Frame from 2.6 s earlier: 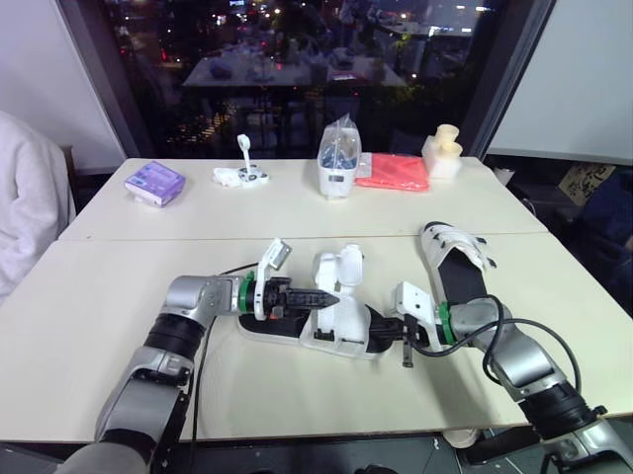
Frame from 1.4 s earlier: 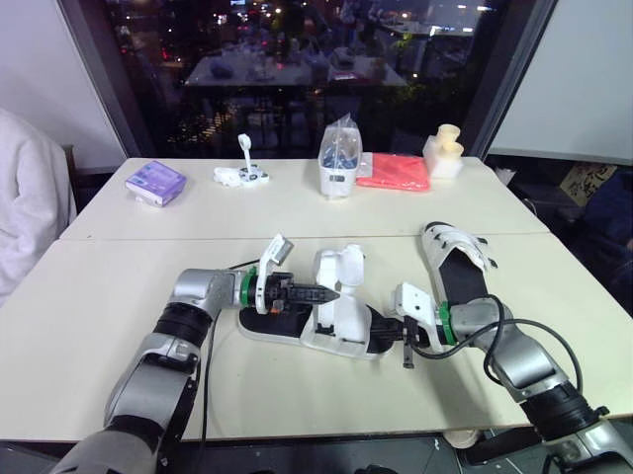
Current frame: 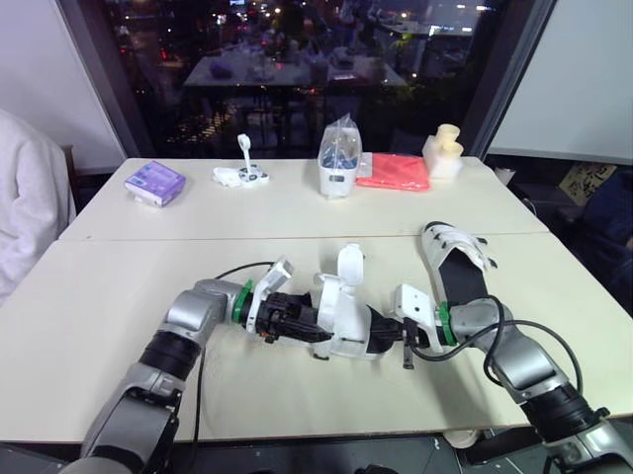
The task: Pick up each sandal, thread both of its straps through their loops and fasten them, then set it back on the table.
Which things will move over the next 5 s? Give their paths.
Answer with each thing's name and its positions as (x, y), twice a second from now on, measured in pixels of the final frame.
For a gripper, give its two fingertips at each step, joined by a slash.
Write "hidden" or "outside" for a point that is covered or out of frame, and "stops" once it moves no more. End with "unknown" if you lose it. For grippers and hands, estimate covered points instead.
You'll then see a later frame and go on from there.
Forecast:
white sandal with black insole: (318, 324) (318, 324) (320, 324) (319, 327) (315, 332) (312, 339) (309, 340) (306, 342) (306, 342) (306, 341) (306, 336)
left gripper: (332, 337)/(329, 333) (315, 365)/(313, 331) (324, 380)/(320, 345) (328, 378)/(326, 363) (328, 382)/(326, 380) (331, 392)/(328, 390) (328, 383)/(327, 387) (325, 374)/(325, 383) (331, 375)/(329, 382) (333, 368)/(330, 372) (331, 334)/(328, 338)
right gripper: (354, 333)/(354, 329) (356, 333)/(356, 329) (357, 334)/(357, 330) (355, 335)/(355, 331) (353, 338)/(353, 334) (352, 342)/(352, 338) (347, 341)/(347, 337) (342, 341)/(342, 337) stops

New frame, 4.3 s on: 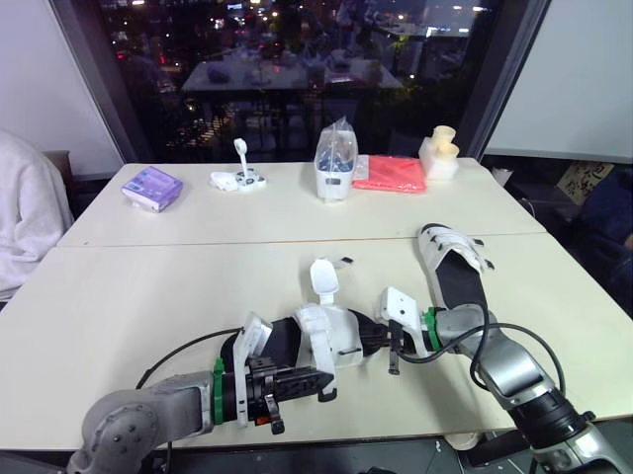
white sandal with black insole: (306, 342) (306, 340) (306, 330) (308, 328) (310, 327) (310, 326) (311, 325) (312, 325) stops
left gripper: (334, 376)/(331, 381) (331, 356)/(328, 359) (329, 300)/(327, 305) (321, 267)/(319, 271) (315, 240)/(313, 244) (321, 239)/(318, 243) (327, 239)/(324, 242) (332, 239)/(329, 243) (337, 245)/(333, 248) (341, 250)/(338, 254) (343, 255)/(340, 258)

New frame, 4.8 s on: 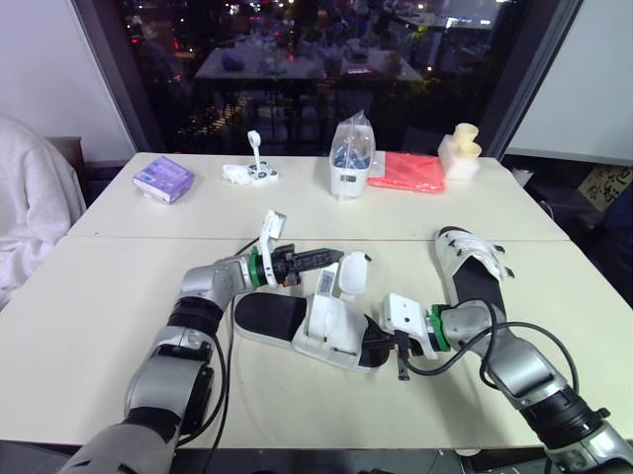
left gripper: (344, 254)/(340, 257) (342, 256)/(339, 259) (339, 263)/(334, 261) (334, 278)/(324, 263) (327, 291)/(314, 266) (310, 296)/(301, 271) (301, 306)/(297, 289) (309, 320)/(307, 315) (321, 325)/(319, 321) (330, 329)/(329, 325) (330, 329)/(329, 325)
right gripper: (349, 345)/(349, 341) (350, 345)/(350, 341) (350, 346)/(350, 342) (351, 346)/(351, 342) (351, 346)/(351, 342) (350, 345)/(350, 341) (355, 344)/(355, 340) (362, 331)/(365, 325) (355, 299)/(366, 287) (341, 277)/(354, 266) (311, 266)/(318, 268)

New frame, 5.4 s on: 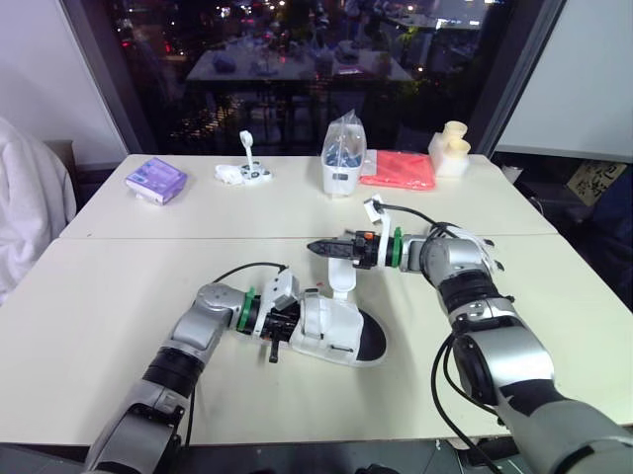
left gripper: (330, 330)/(329, 326) (332, 330)/(331, 326) (334, 331)/(333, 327) (335, 330)/(334, 326) (335, 330)/(334, 326) (337, 330)/(336, 326) (340, 328)/(339, 324) (343, 327)/(342, 323) stops
right gripper: (307, 246)/(314, 249) (308, 228)/(315, 232) (319, 252)/(325, 254) (332, 326)/(328, 304) (344, 400)/(330, 353) (382, 425)/(369, 364) (382, 412)/(381, 366) (357, 400)/(360, 389) (346, 348)/(351, 348) (344, 327)/(349, 328) (345, 320)/(350, 321)

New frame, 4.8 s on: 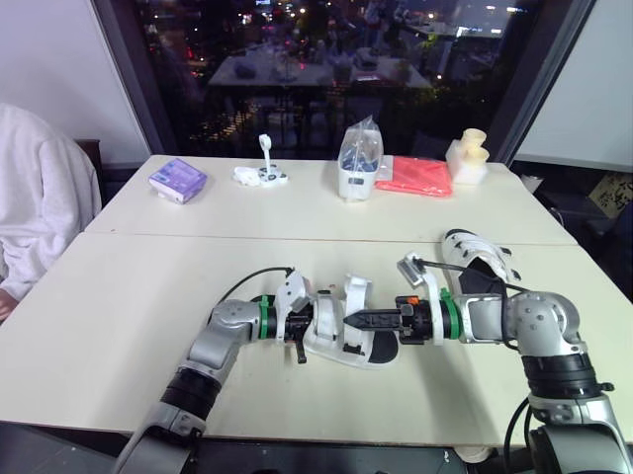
right gripper: (343, 320)/(348, 321) (347, 320)/(352, 321) (347, 322)/(352, 323) (347, 324)/(352, 325) (345, 322)/(350, 323) (344, 322)/(349, 323) (344, 323)/(349, 324) (344, 328)/(349, 329) (344, 336)/(349, 337) (343, 351)/(348, 351) (367, 390)/(379, 362)

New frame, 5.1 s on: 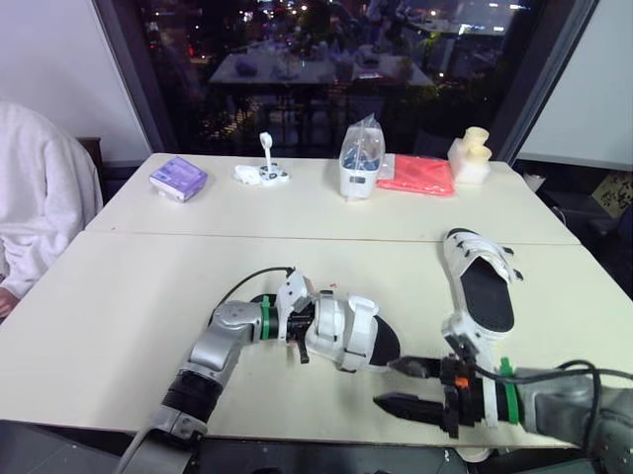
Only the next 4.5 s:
right gripper: (373, 399)/(387, 363) (346, 399)/(364, 371) (338, 381)/(357, 361) (342, 380)/(347, 374) (357, 394)/(362, 391) (386, 431)/(390, 427) (378, 327)/(383, 325) (378, 268)/(383, 269) (379, 262)/(384, 263) (360, 286)/(365, 287)

